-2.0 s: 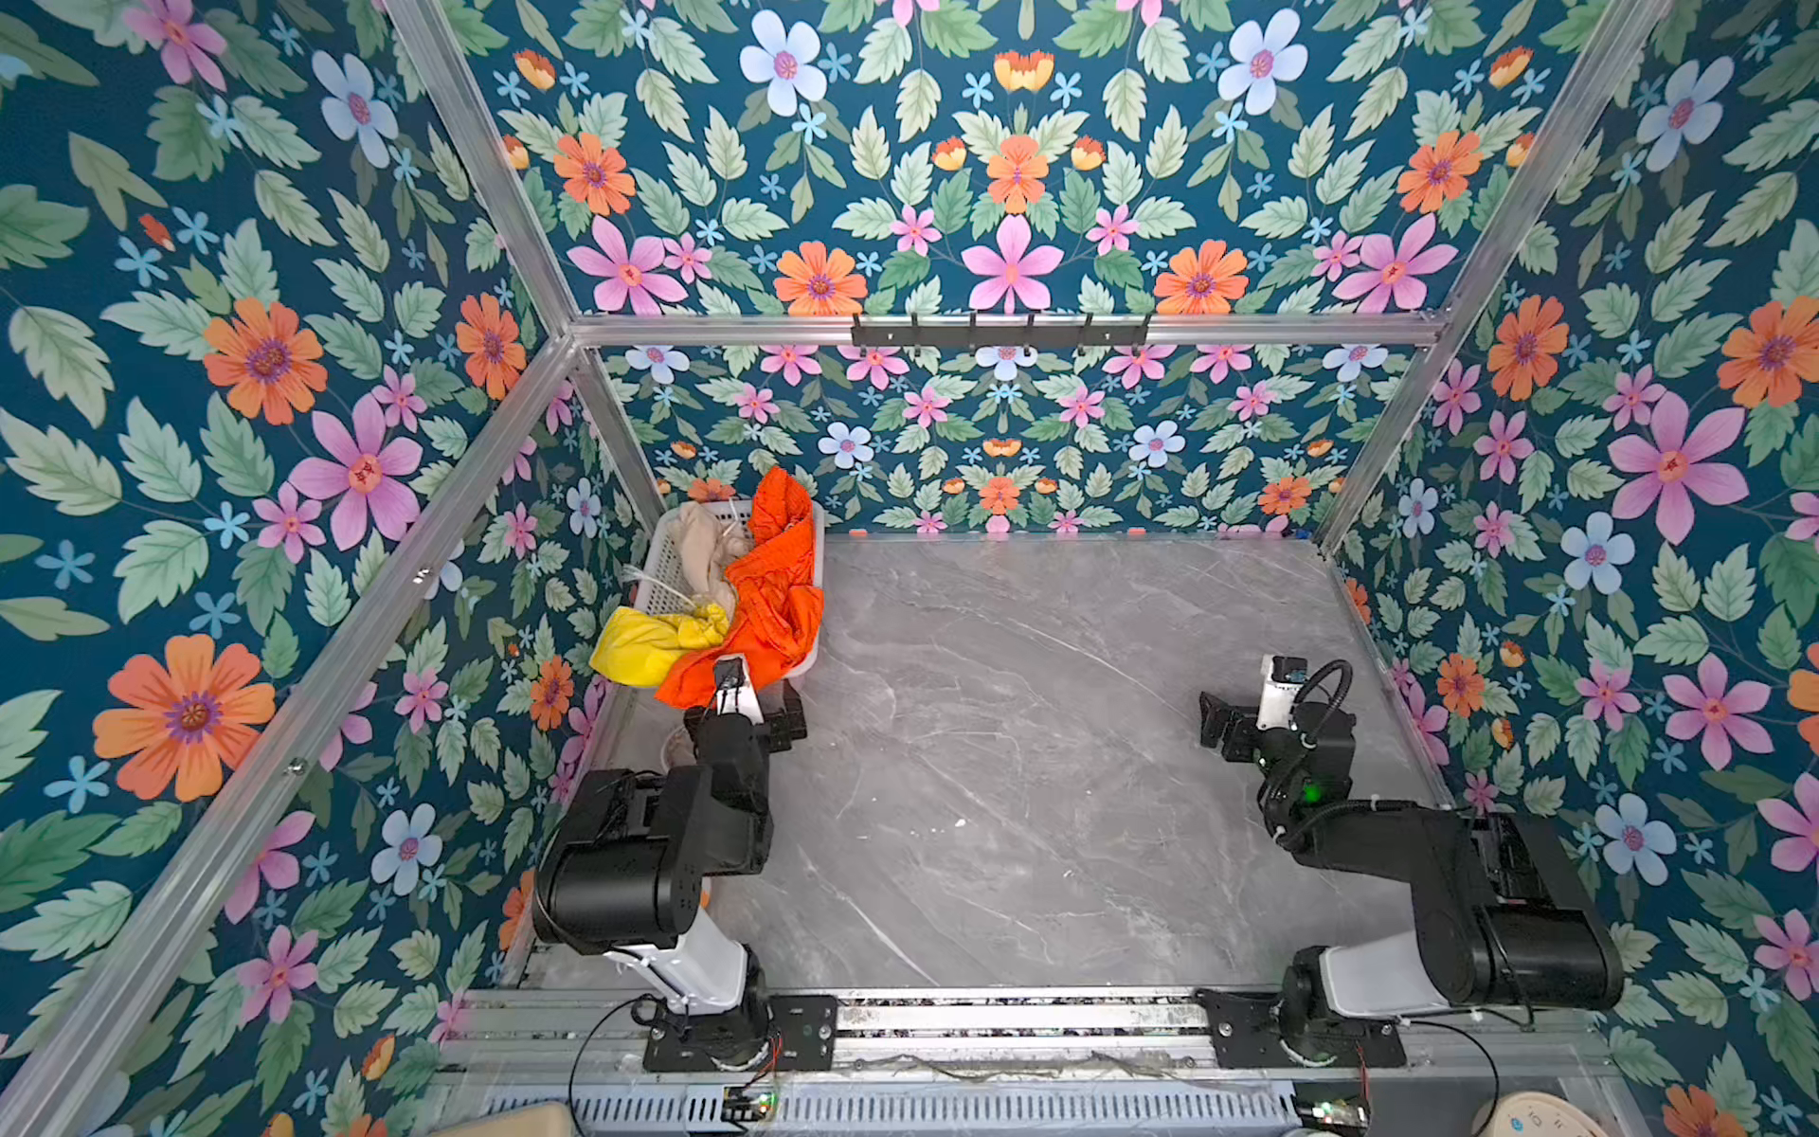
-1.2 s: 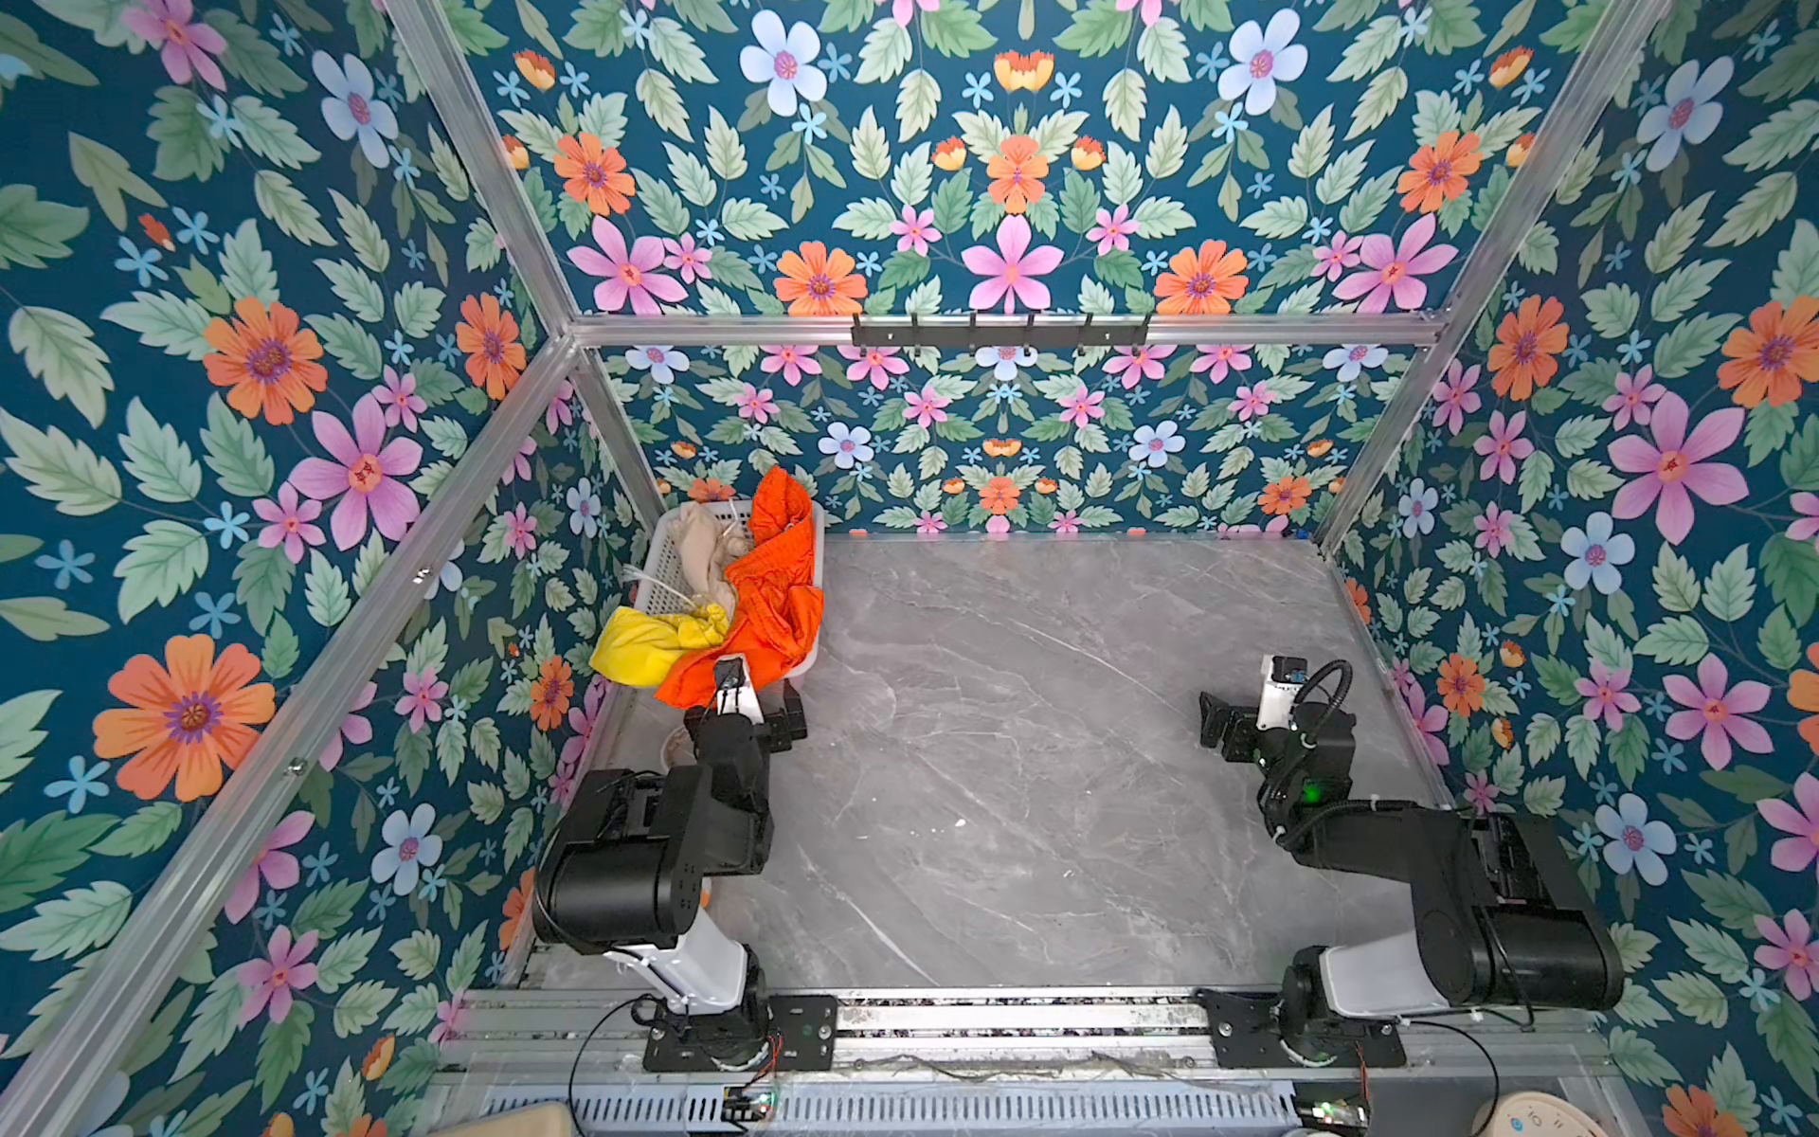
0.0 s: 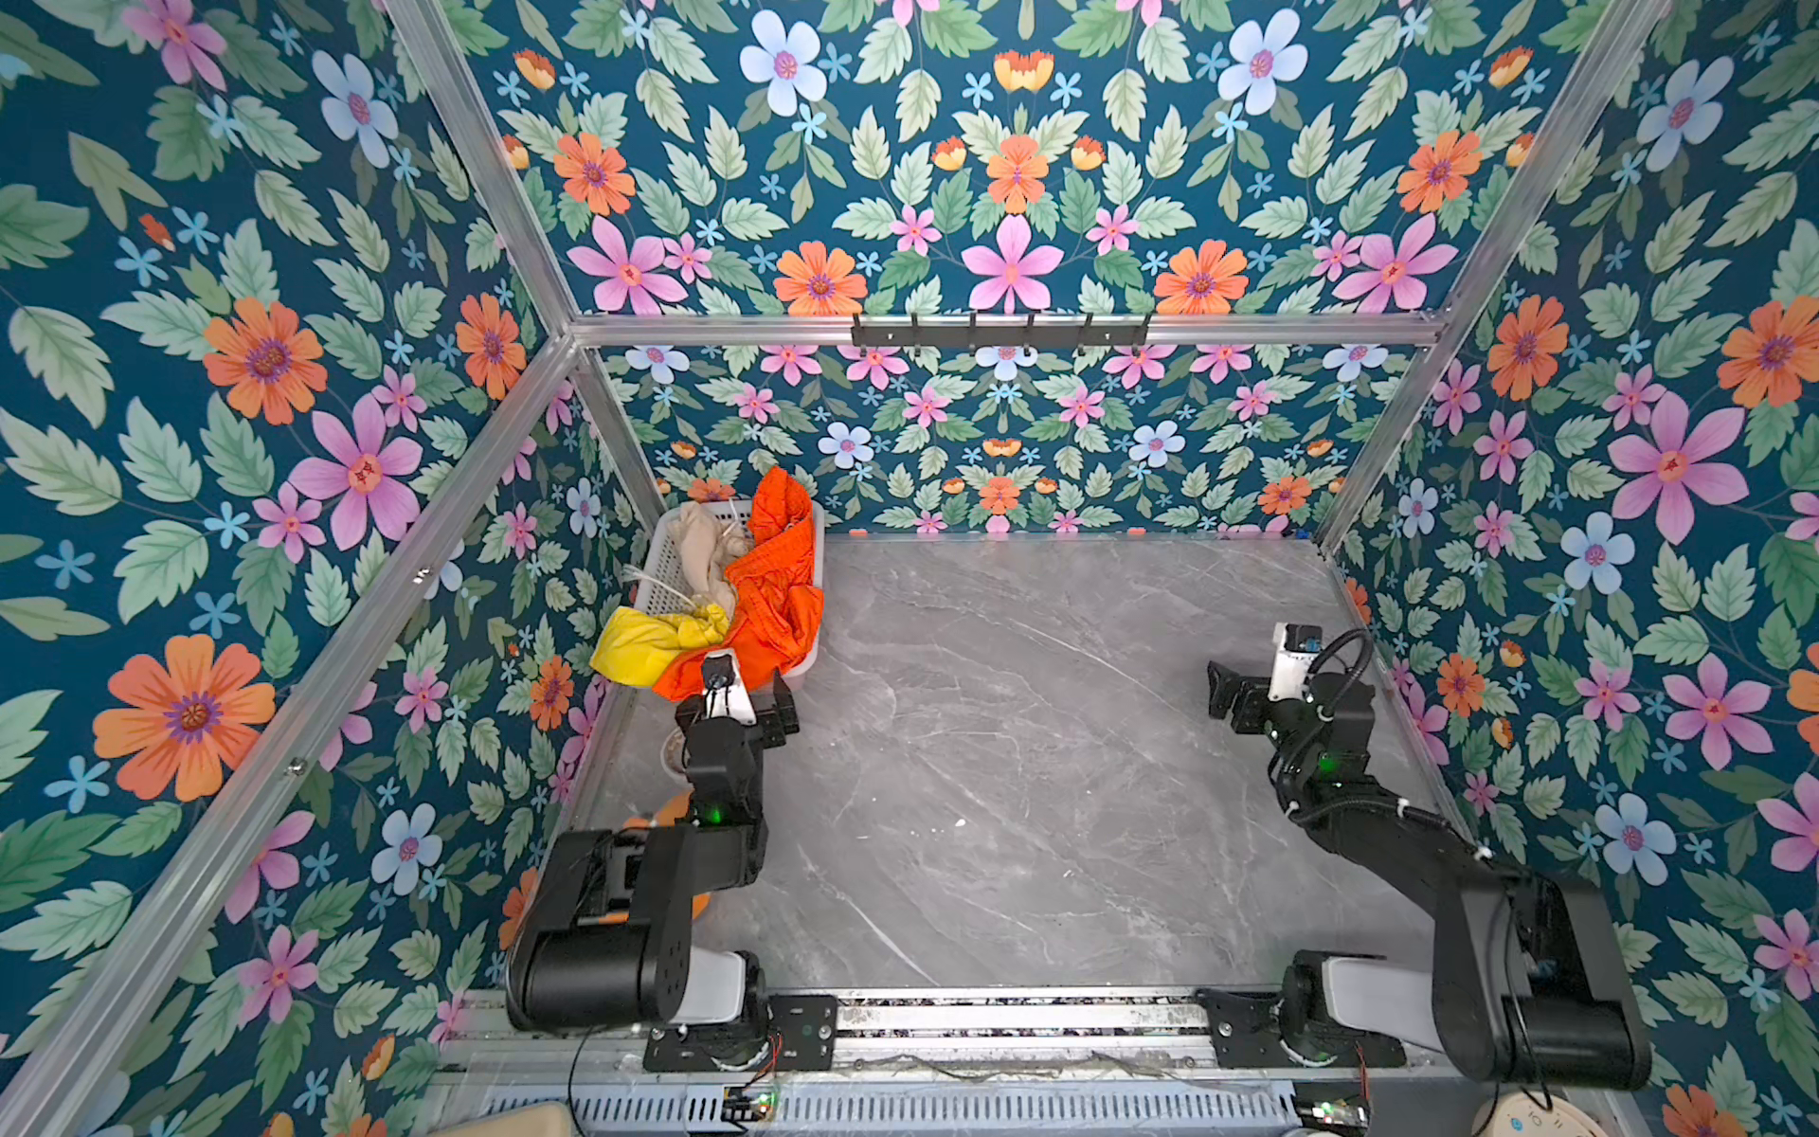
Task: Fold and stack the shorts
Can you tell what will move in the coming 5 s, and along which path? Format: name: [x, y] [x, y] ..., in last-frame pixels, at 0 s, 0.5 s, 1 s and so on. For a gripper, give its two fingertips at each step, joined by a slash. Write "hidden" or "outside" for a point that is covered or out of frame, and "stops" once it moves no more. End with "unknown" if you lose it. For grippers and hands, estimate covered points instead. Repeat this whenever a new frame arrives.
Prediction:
orange shorts: [759, 600] [759, 600] [759, 600] [759, 600] [759, 600] [772, 567] [878, 595] [922, 714] [927, 729] stops
robot's left gripper: [704, 685]/[770, 673] [693, 601]/[756, 587] [723, 579]/[769, 562] [730, 587]/[767, 567] [749, 562]/[750, 562] [804, 409]/[807, 409] [998, 456]/[999, 457] [1063, 612]/[1064, 614] [1078, 672]/[1078, 675] [1081, 717]/[1081, 720] [1080, 720]/[1080, 723]
robot's right gripper: [1215, 666]/[1280, 667] [1189, 653]/[1252, 656] [1114, 686]/[1170, 686] [1105, 688]/[1159, 691] [1105, 677]/[1159, 680] [1115, 632]/[1169, 635] [1133, 597]/[1191, 594] [1126, 663]/[1178, 636] [1097, 703]/[1119, 636] [1078, 742]/[1078, 658] [1087, 755]/[1082, 717]

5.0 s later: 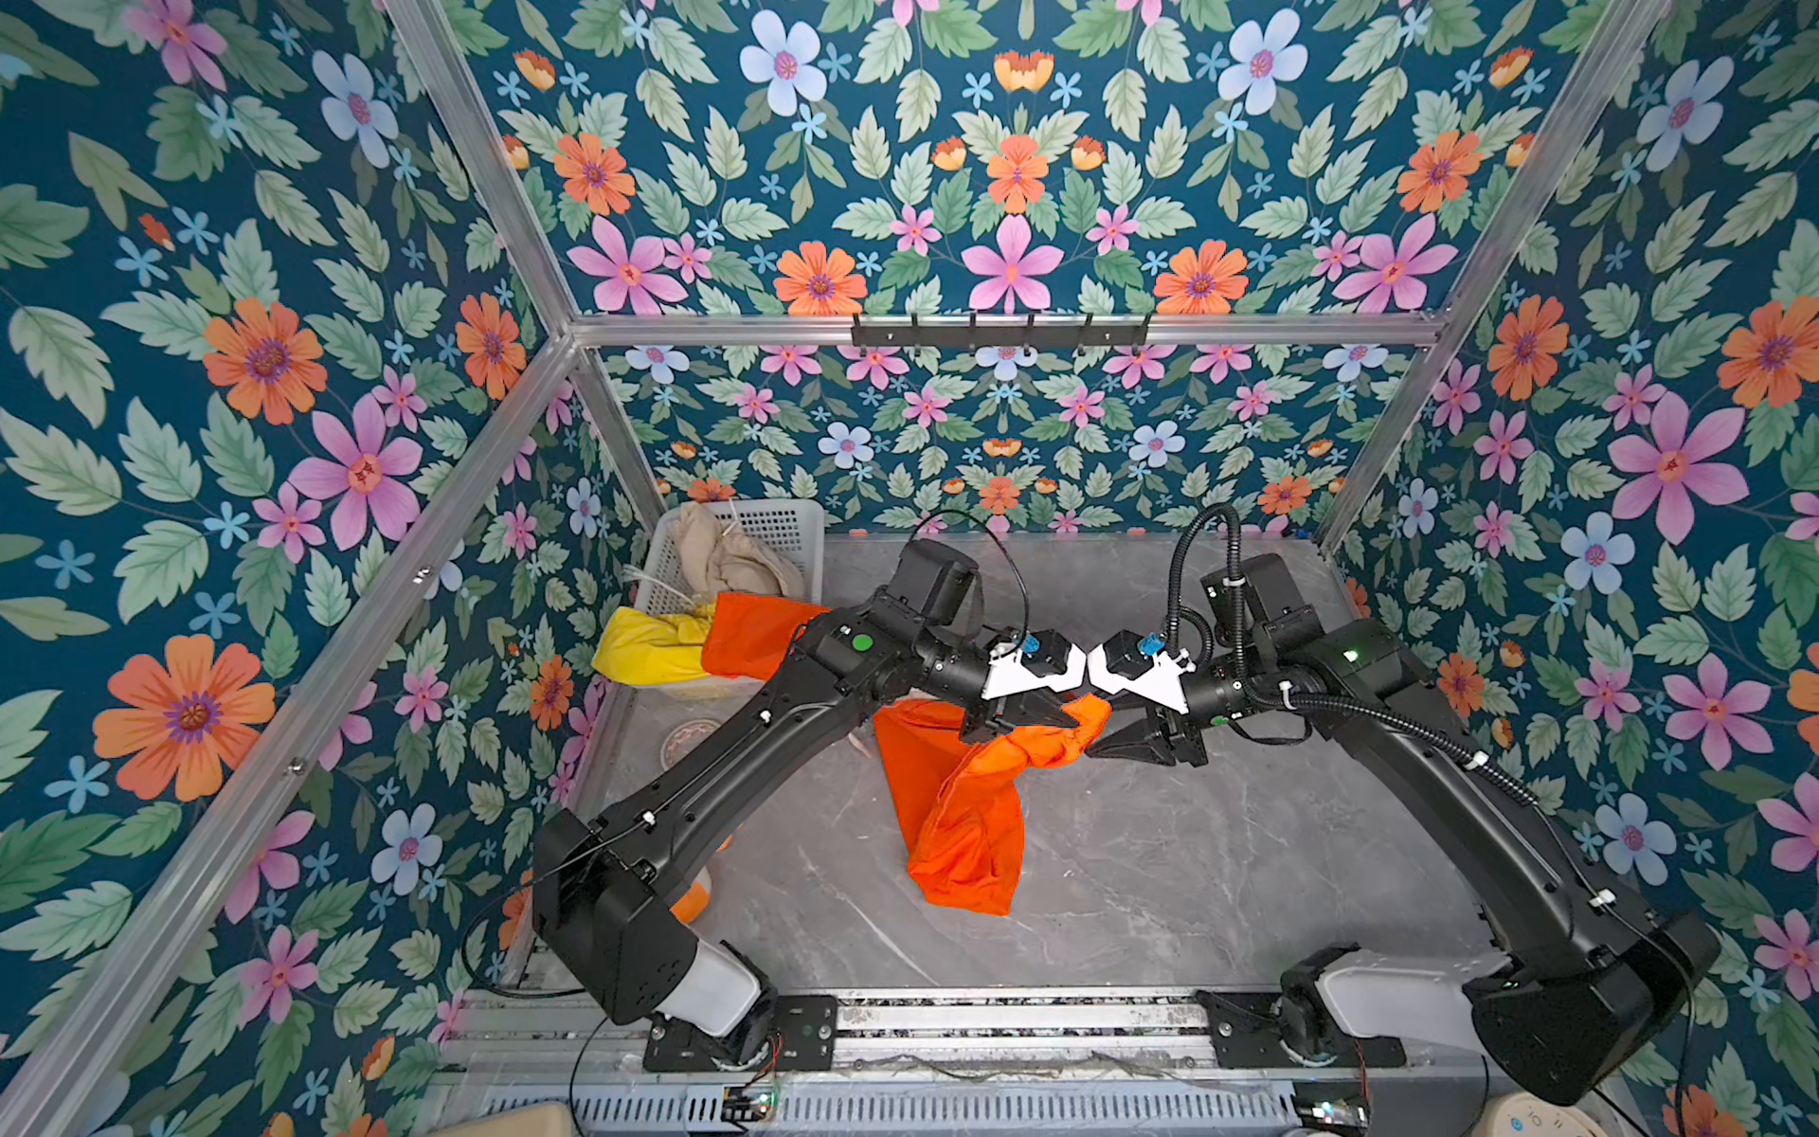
orange shorts: [929, 739] [946, 728] [1069, 657] [1067, 649] [1060, 650] [1065, 646] [1136, 615] [1143, 604] [1073, 653] [1062, 557] [1103, 577]
yellow shorts: [654, 642] [654, 642] [691, 657] [699, 659] [699, 659] [699, 659] [699, 659] hidden hidden [699, 659] [699, 659]
beige shorts: [719, 566] [719, 566] [736, 580] [743, 584] [744, 585] [746, 587] [756, 594] stops
robot's left gripper: [1080, 720]/[1080, 723] [1077, 665]/[1075, 705] [1023, 633]/[1044, 669] [1011, 702]/[1033, 731] [1013, 761]/[1037, 791] [1022, 790]/[1036, 806] [988, 652]/[988, 652] [873, 538]/[874, 538] [807, 516]/[807, 516] [844, 409]/[844, 409] [863, 604]/[863, 604]
robot's right gripper: [1087, 755]/[1082, 717] [1111, 688]/[1111, 685] [1191, 554]/[1192, 553] [1181, 536]/[1182, 534] [1176, 537]/[1177, 536] [1176, 538]/[1178, 536] [1310, 518]/[1312, 516] [1333, 564]/[1334, 562] [1293, 592]/[1295, 591] [1269, 438]/[1271, 438] [1234, 618]/[1235, 617]

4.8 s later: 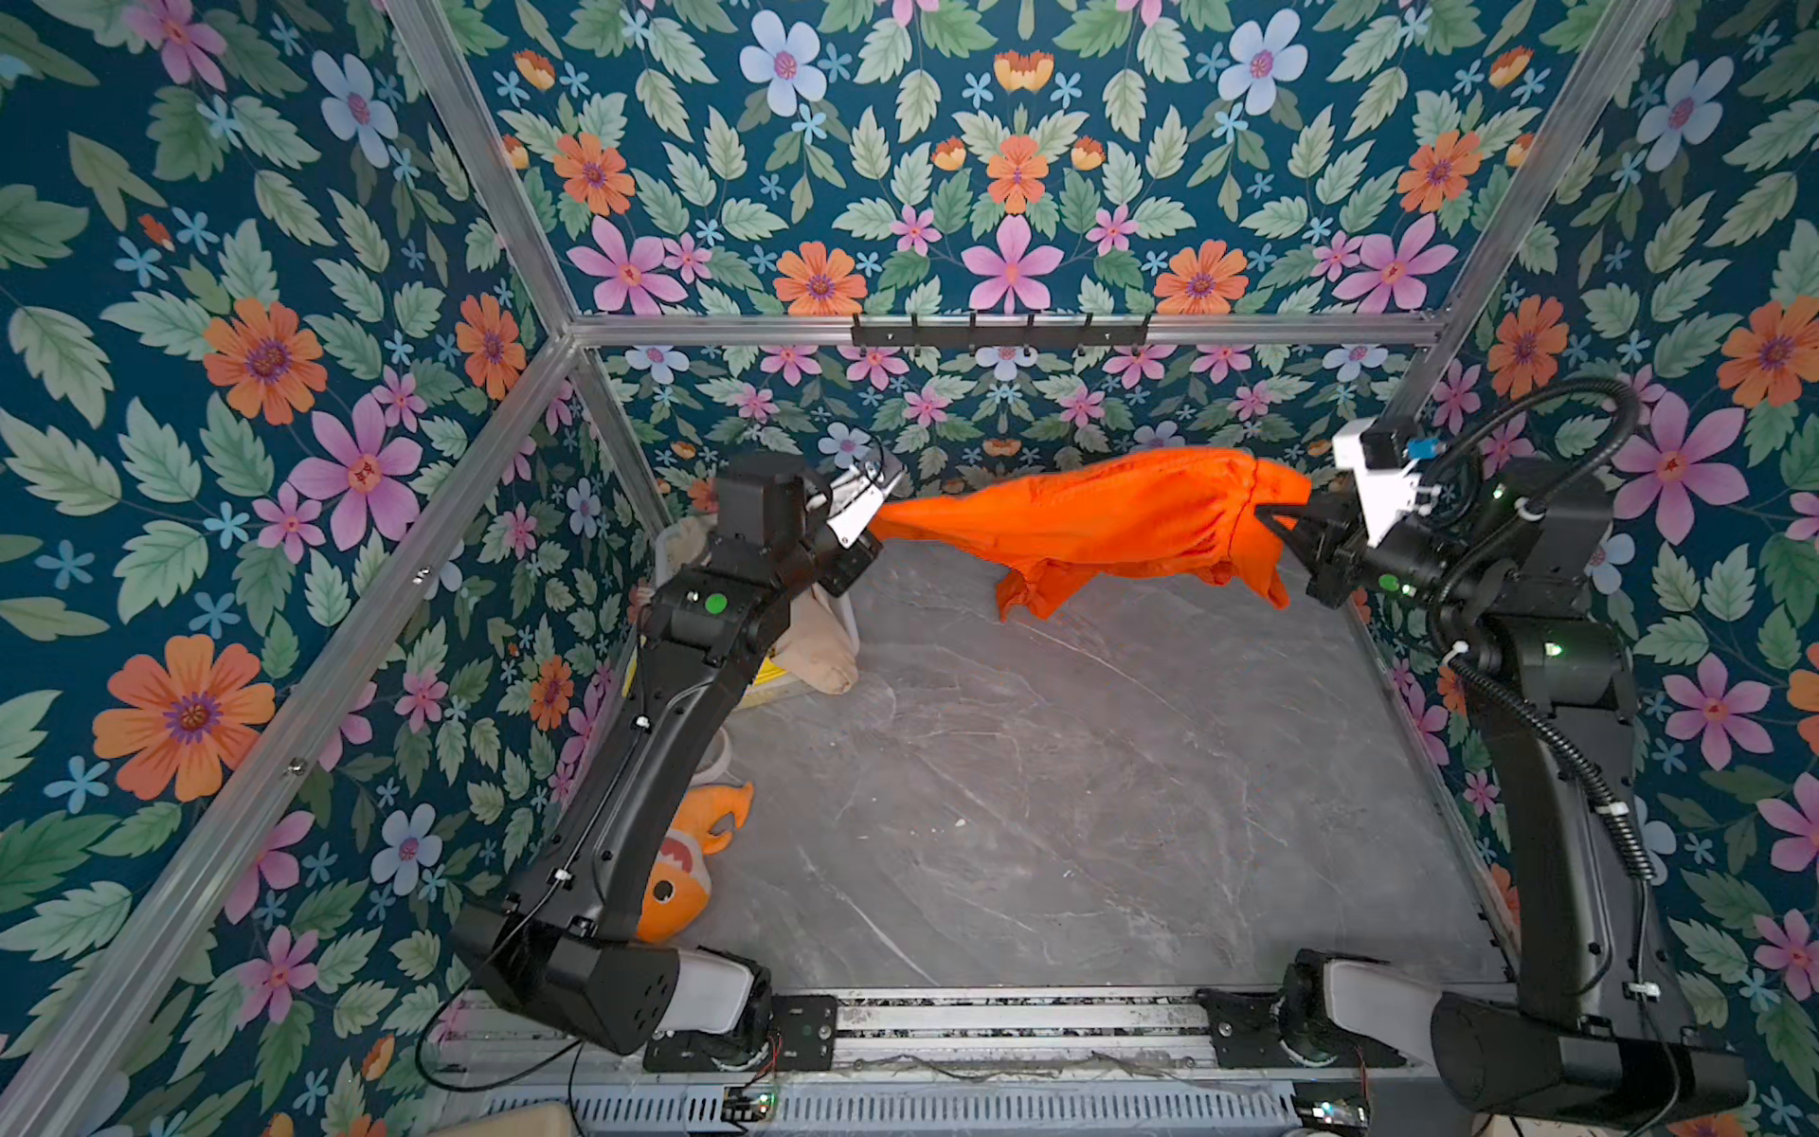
orange shorts: [1111, 523] [1087, 686] [1074, 747] [1061, 698] [1052, 715] [1055, 744] [1057, 767] [1064, 755] [1077, 731] stops
robot's left gripper: [863, 506]/[863, 506] [864, 683]/[864, 683] [876, 725]/[876, 725] [893, 644]/[893, 644] [877, 761]/[884, 785] [906, 709]/[933, 764] [943, 721]/[976, 749] [933, 759]/[969, 775] [880, 728]/[917, 729] [885, 772]/[915, 773] [895, 765]/[915, 766]
robot's right gripper: [1266, 509]/[1267, 507] [1170, 741]/[1171, 740] [1178, 757]/[1178, 756] [1169, 593]/[1170, 591] [1162, 826]/[1161, 815] [1157, 808]/[1173, 761] [1202, 782]/[1232, 807] [1193, 762]/[1219, 783] [1222, 665]/[1254, 683] [1087, 778]/[1118, 783] [1088, 810]/[1118, 817]

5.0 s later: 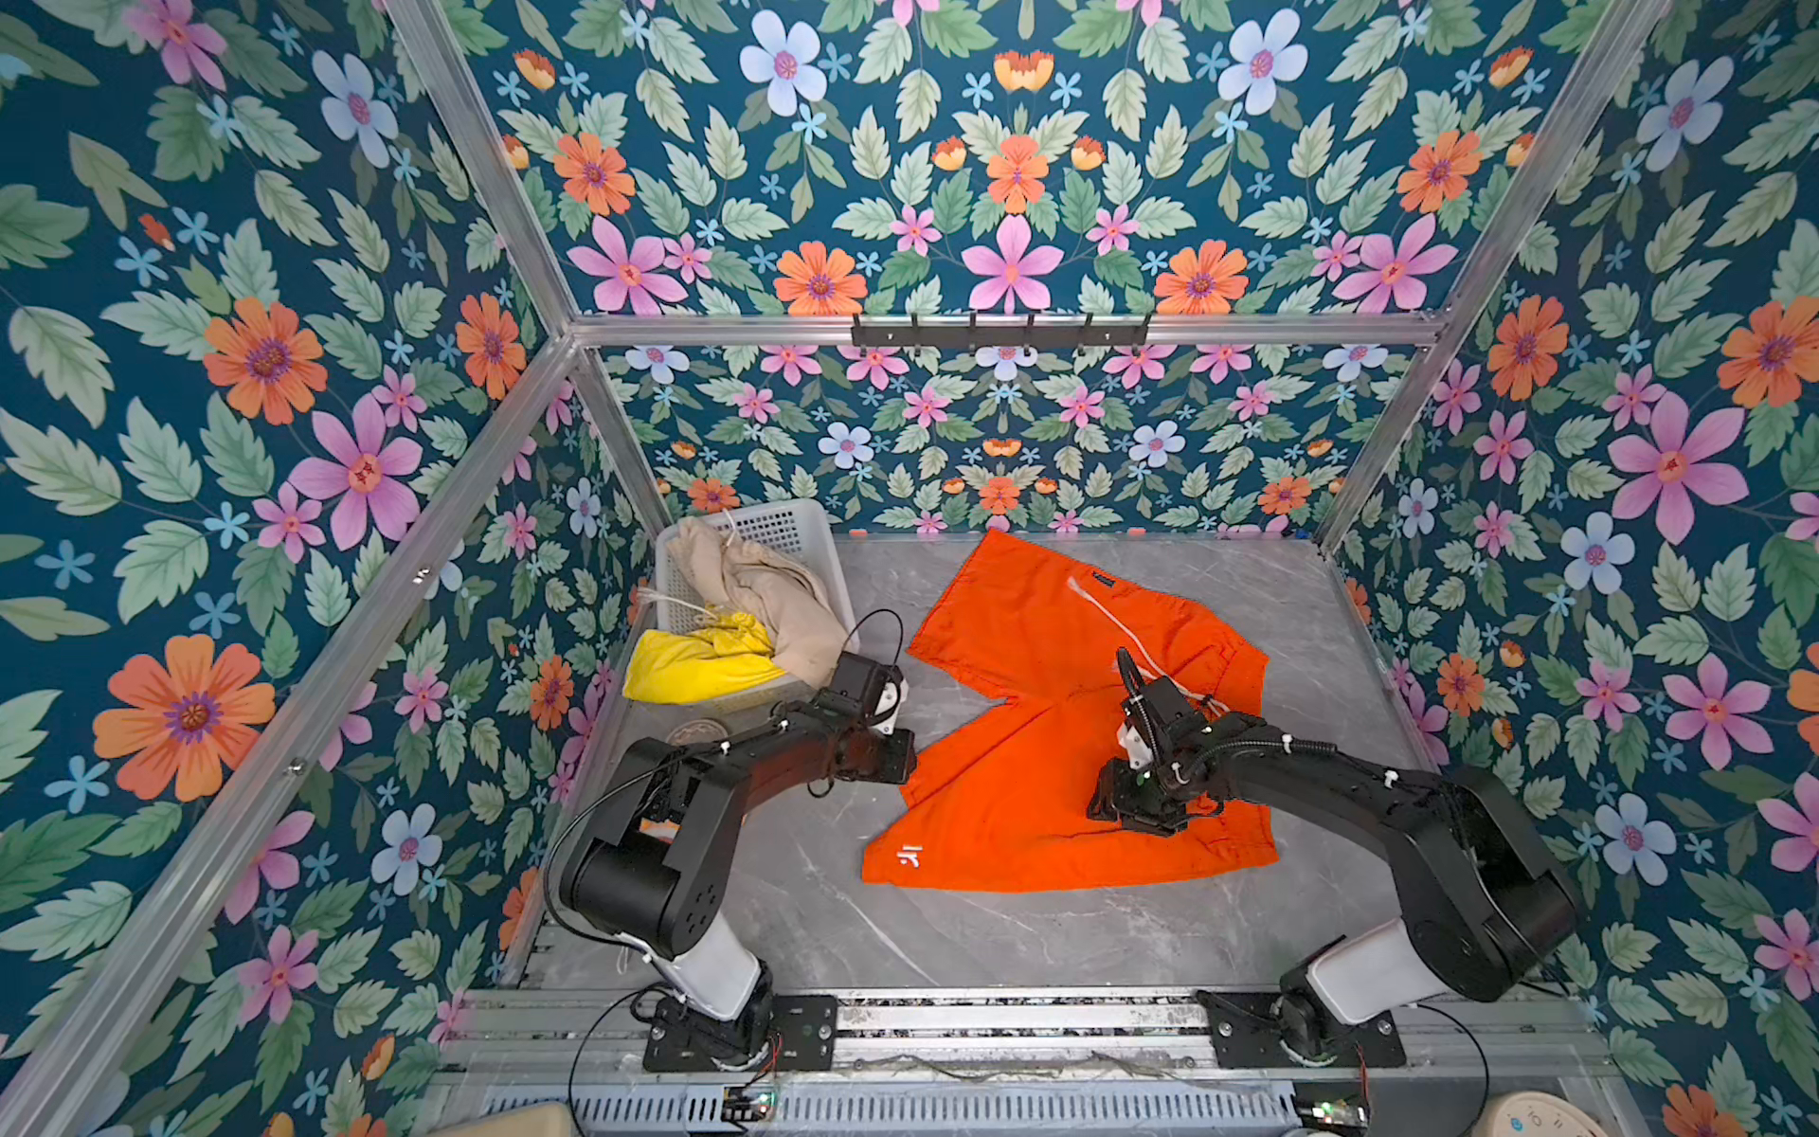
orange shorts: [1077, 731] [1048, 742] [1040, 743] [1040, 742] [1040, 742] [1036, 738] [1035, 732] [1045, 729] [1055, 725] [1063, 715] [1065, 689]
robot's left gripper: [897, 765]/[915, 767] [876, 707]/[877, 707] [848, 676]/[871, 682] [847, 744]/[876, 742] [847, 801]/[876, 791] [851, 841]/[880, 824] [843, 905]/[871, 884] [856, 913]/[880, 894] [865, 888]/[865, 888] [852, 791]/[853, 791] [879, 630]/[879, 630]
robot's right gripper: [1088, 812]/[1118, 819] [1093, 823]/[1123, 830] [1090, 798]/[1126, 807] [1243, 775]/[1279, 817] [1228, 820]/[1259, 859] [1228, 824]/[1232, 829] [1226, 817]/[1231, 822] [1228, 820]/[1231, 825] [1238, 815]/[1240, 817] [1287, 821]/[1288, 822] [1298, 749]/[1300, 750]

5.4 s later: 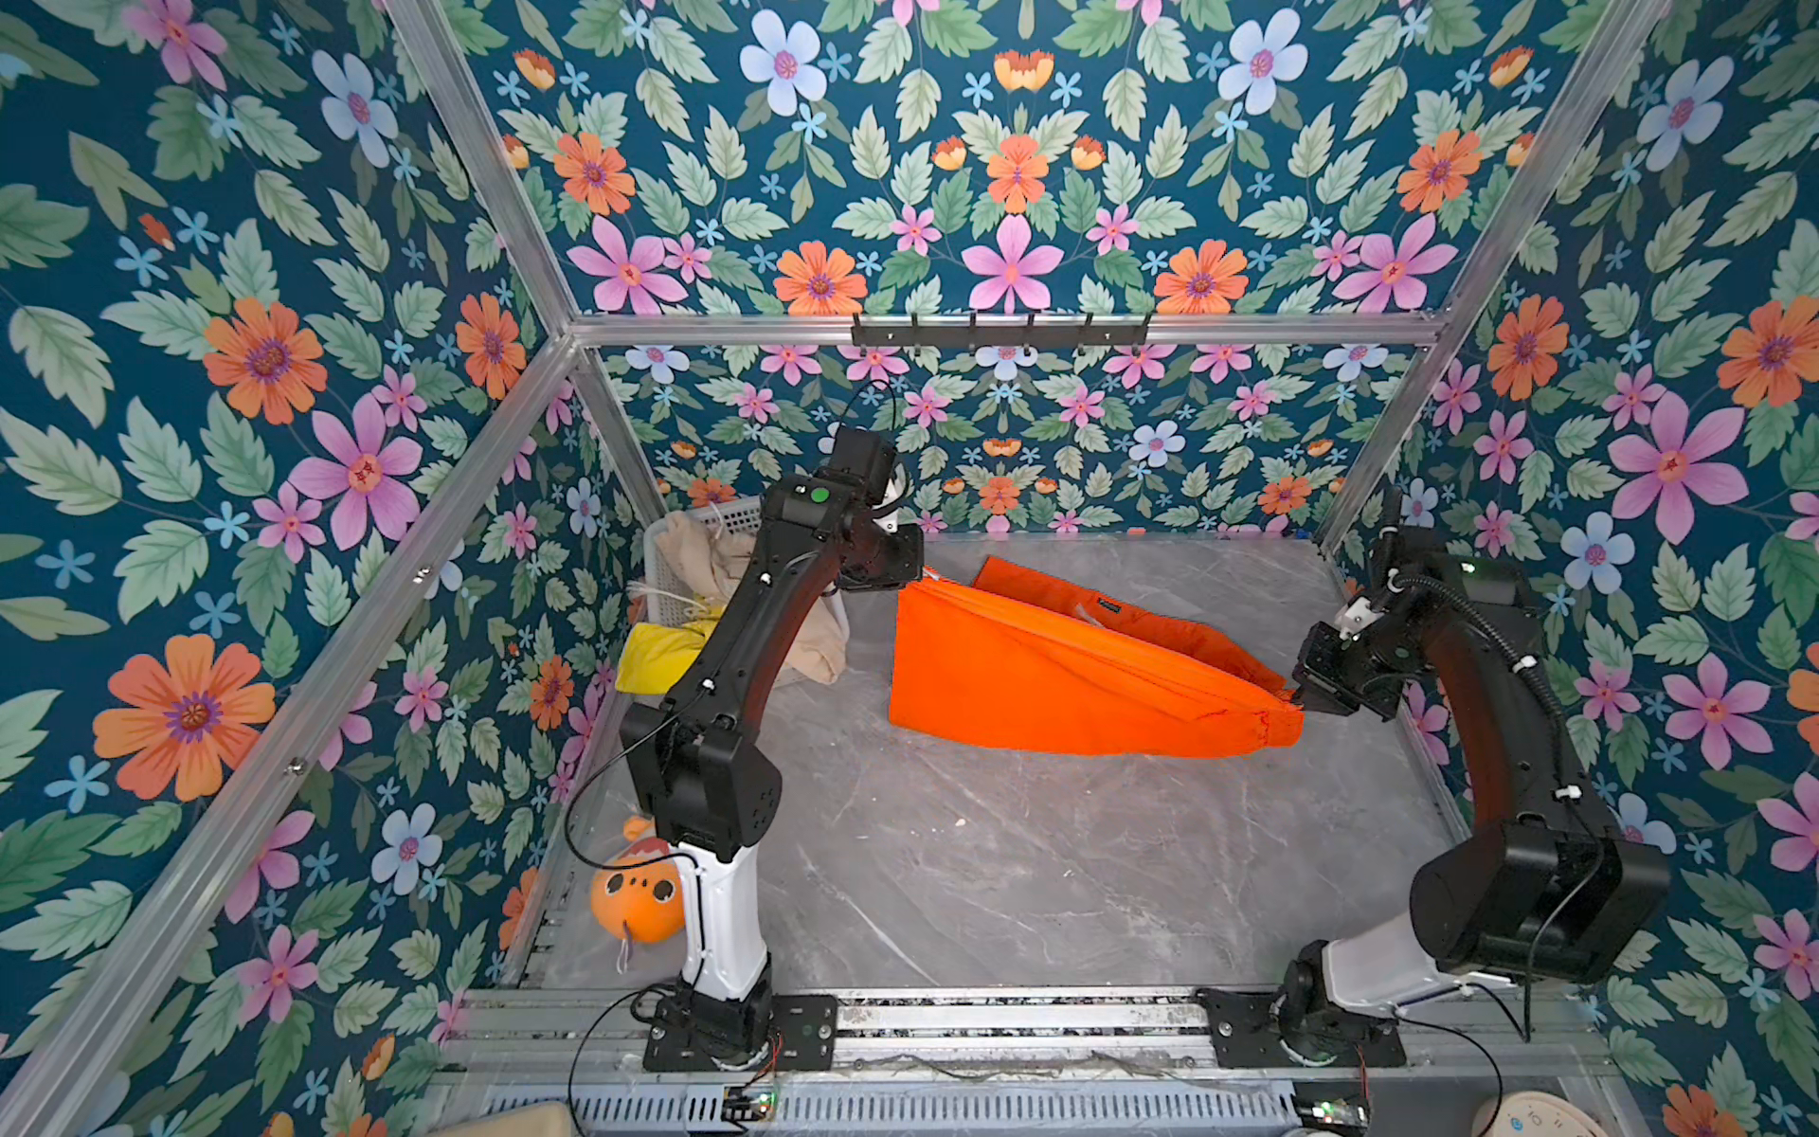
orange shorts: [1069, 668] [1077, 653] [1086, 644] [1095, 645] [1096, 645] [1096, 645] [1091, 662] [1079, 722] [1078, 750] stops
robot's left gripper: [904, 577]/[904, 577] [928, 545]/[928, 545] [953, 531]/[953, 531] [949, 548]/[970, 546] [941, 546]/[972, 543] [966, 647]/[992, 644] [952, 684]/[977, 680] [946, 780]/[973, 777] [904, 696]/[936, 696] [907, 666]/[933, 689] [910, 678]/[932, 707]
robot's right gripper: [1300, 703]/[1301, 704] [1292, 690]/[1294, 691] [1291, 684]/[1293, 685] [1291, 635]/[1317, 660] [1241, 634]/[1265, 654] [1183, 656]/[1205, 673] [1184, 705]/[1208, 722] [1203, 762]/[1230, 781] [1141, 725]/[1170, 733] [1082, 724]/[1108, 728] [1171, 678]/[1199, 697]

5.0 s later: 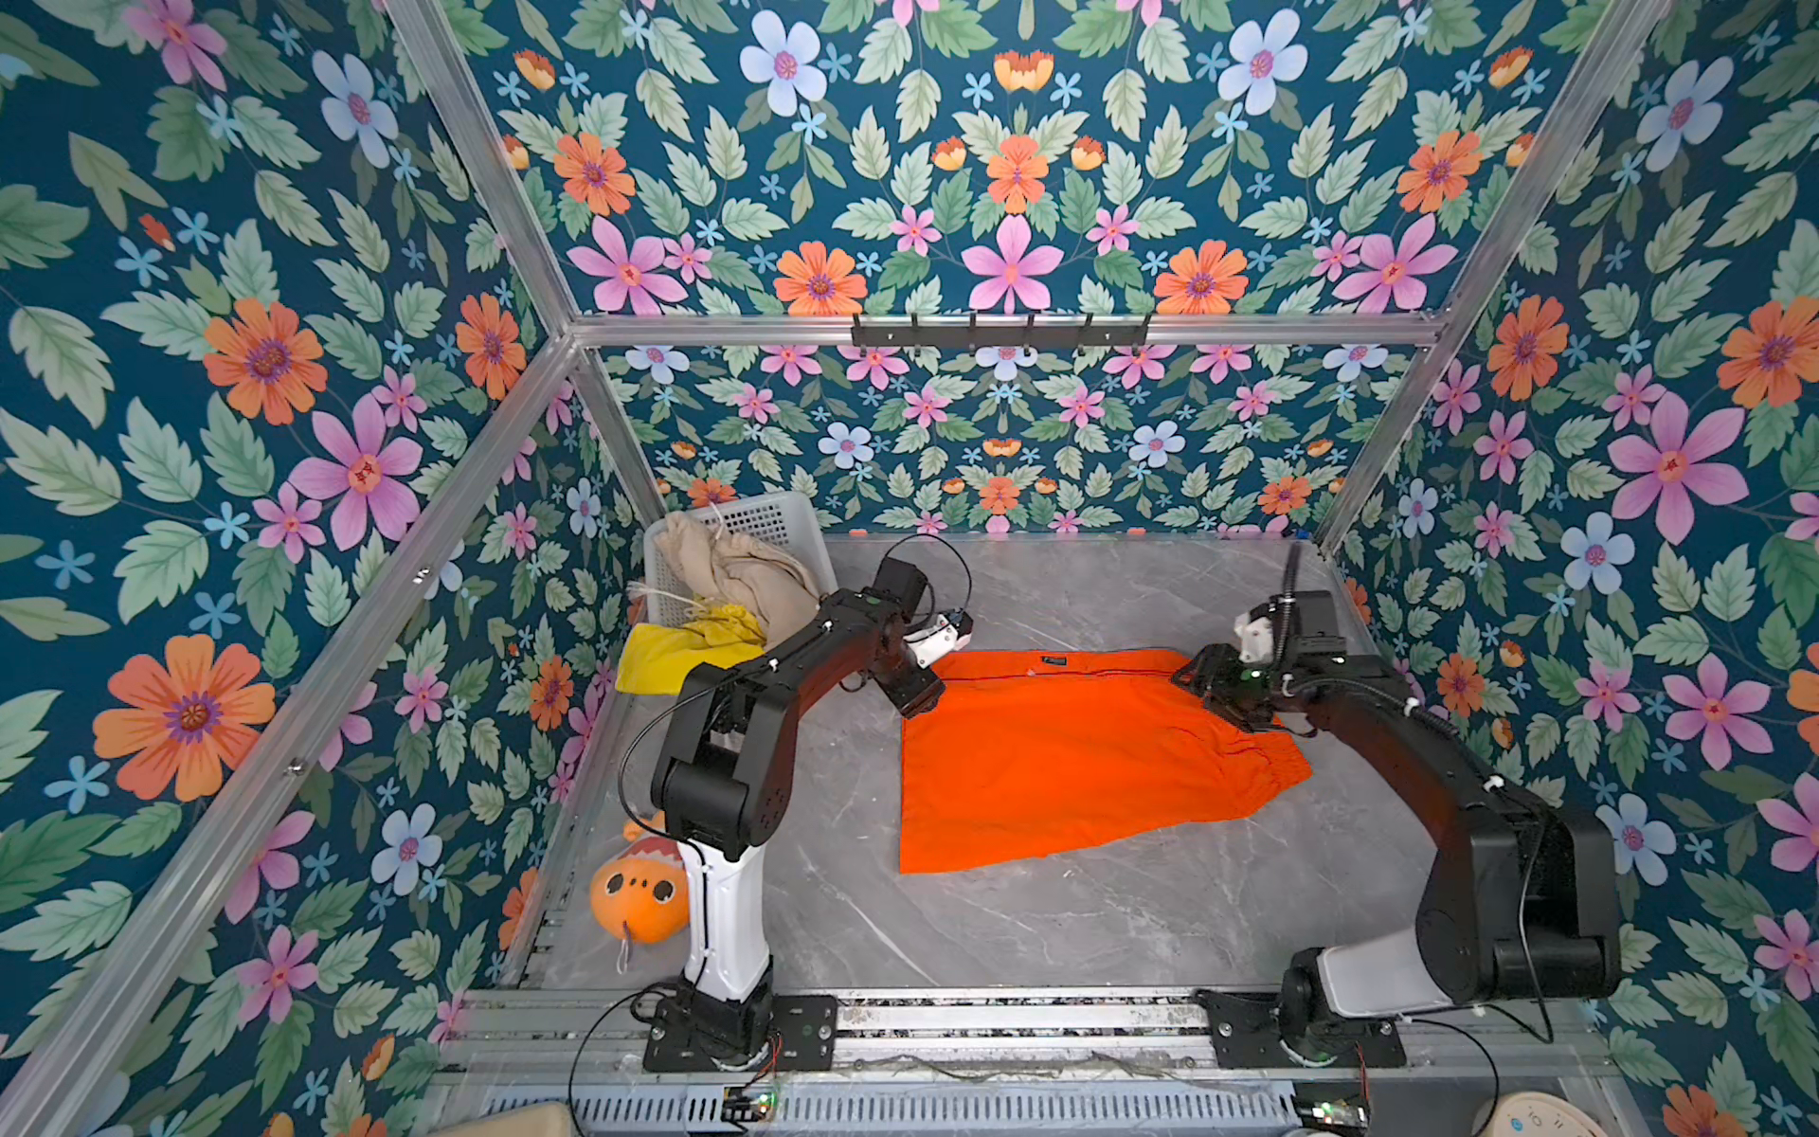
robot's left gripper: [910, 678]/[932, 707] [911, 685]/[930, 711] [912, 683]/[930, 710] [920, 689]/[930, 704] [922, 687]/[923, 689] [917, 651]/[918, 652] [923, 630]/[924, 632] [935, 622]/[937, 625] [894, 606]/[926, 626] [869, 760]/[902, 756] [873, 785]/[903, 773]
robot's right gripper: [1171, 678]/[1199, 697] [1236, 672]/[1270, 690] [1233, 673]/[1262, 691] [1238, 681]/[1242, 684] [1251, 664]/[1251, 664] [1270, 648]/[1270, 648] [1276, 654]/[1276, 654] [1277, 661]/[1277, 661] [1266, 634]/[1296, 652] [1257, 709]/[1289, 735] [1258, 740]/[1293, 769]

